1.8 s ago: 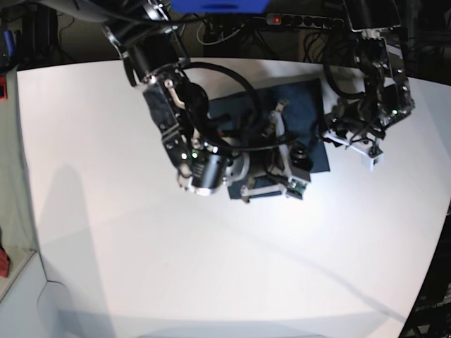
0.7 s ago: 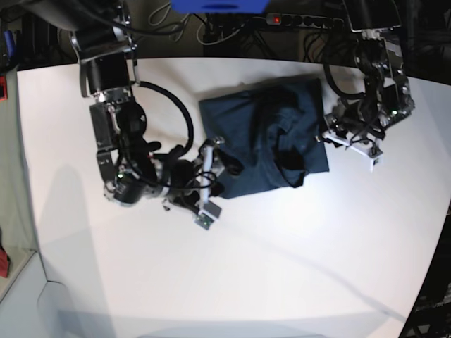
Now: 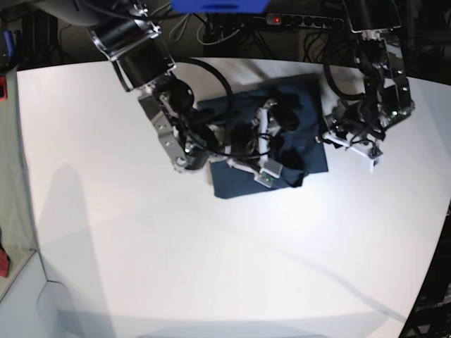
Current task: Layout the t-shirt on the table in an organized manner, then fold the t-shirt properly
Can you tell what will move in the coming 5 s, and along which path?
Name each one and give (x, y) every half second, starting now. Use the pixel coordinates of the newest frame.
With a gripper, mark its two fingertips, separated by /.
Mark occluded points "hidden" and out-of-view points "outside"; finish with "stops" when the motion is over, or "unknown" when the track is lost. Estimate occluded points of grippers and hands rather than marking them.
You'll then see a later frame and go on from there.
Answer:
dark blue t-shirt: (266, 137) (266, 137) (266, 137) (273, 136) (268, 140) (256, 144) (256, 144) (256, 144) (268, 135) (271, 133) (271, 133)
robot's left gripper: (334, 135)/(323, 139) (336, 135)/(326, 139) (336, 137)/(326, 142) (337, 140)/(327, 144) (354, 144)/(345, 150) (356, 149)/(344, 157) (404, 116)/(395, 126) (406, 115)/(397, 125) (405, 119)/(397, 129) (404, 116)/(395, 127) (404, 114)/(395, 125)
robot's right gripper: (295, 126)/(282, 143) (232, 181)/(215, 198) (228, 170)/(211, 182) (261, 161)/(244, 175) (237, 171)/(219, 183) (209, 188)/(190, 202) (266, 177)/(259, 183) (277, 165)/(273, 169) (308, 112)/(307, 118) (300, 159)/(298, 165) (297, 159)/(294, 164)

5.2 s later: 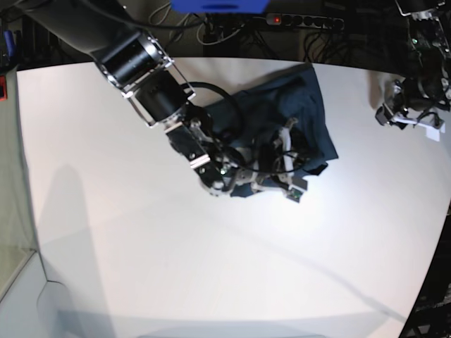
dark blue t-shirt: (271, 133) (280, 131) (281, 131) (270, 138) (248, 151) (219, 172) (221, 177) (223, 178) (251, 179) (276, 180) (276, 180)
robot's left gripper: (391, 114)/(382, 124) (365, 127)/(355, 136) (344, 119)/(331, 133) (328, 114)/(315, 128) (302, 137)/(289, 152) (268, 170)/(262, 172) (274, 194)/(265, 189) (268, 199)/(262, 192) (314, 193)/(306, 192) (335, 167)/(320, 170) (341, 177)/(324, 183)
robot's right gripper: (310, 153)/(308, 158) (322, 154)/(320, 160) (258, 150)/(255, 156) (219, 147)/(216, 152) (136, 151)/(131, 155) (24, 126)/(19, 128) outside outside outside outside (3, 111)/outside

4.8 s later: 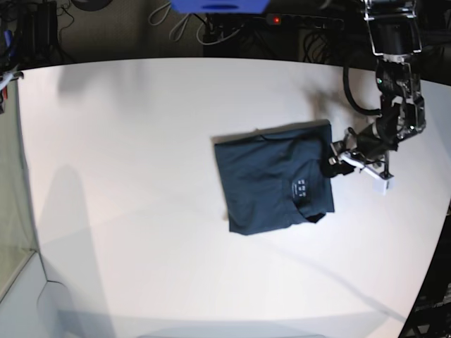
dark blue t-shirt: (276, 180) (276, 180) (270, 182) (254, 183) (250, 183) (249, 183) (248, 184) (244, 186) (218, 183) (193, 180) (194, 180)
robot's left gripper: (341, 167)/(324, 173) (332, 182)/(316, 189) (322, 184)/(307, 191) (296, 184)/(284, 193) (295, 184)/(283, 192) (276, 182)/(262, 189) (266, 181)/(263, 182) (267, 189)/(264, 187) (237, 203)/(236, 200) (193, 176)/(193, 173) (195, 176)/(195, 172)
robot's right gripper: (3, 111)/outside (3, 111)/outside (8, 118)/(3, 119) (24, 142)/(19, 143) (146, 191)/(142, 193) (207, 173)/(203, 175) (195, 173)/(191, 175) (85, 171)/(81, 173) (36, 125)/(31, 126) (15, 106)/(10, 107) (20, 104)/(15, 105)

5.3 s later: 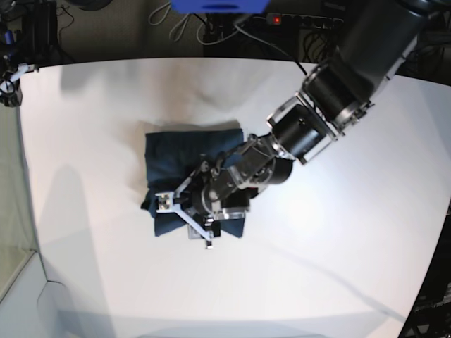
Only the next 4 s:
dark blue t-shirt: (195, 182) (205, 175) (212, 177) stops
robot's left gripper: (195, 198)/(196, 168) (199, 213)/(203, 178) (205, 233)/(209, 198) (288, 308)/(268, 275) (431, 155)/(417, 148) (394, 39)/(394, 39) (322, 16)/(322, 15) (300, 17)/(300, 17) (291, 13)/(291, 13)
robot's right gripper: (20, 104)/(15, 105) (22, 102)/(18, 103) (22, 102)/(18, 103) (31, 110)/(26, 111) (76, 126)/(71, 128) (94, 81)/(89, 83) (100, 25)/(95, 26) (129, 6)/(125, 5) outside

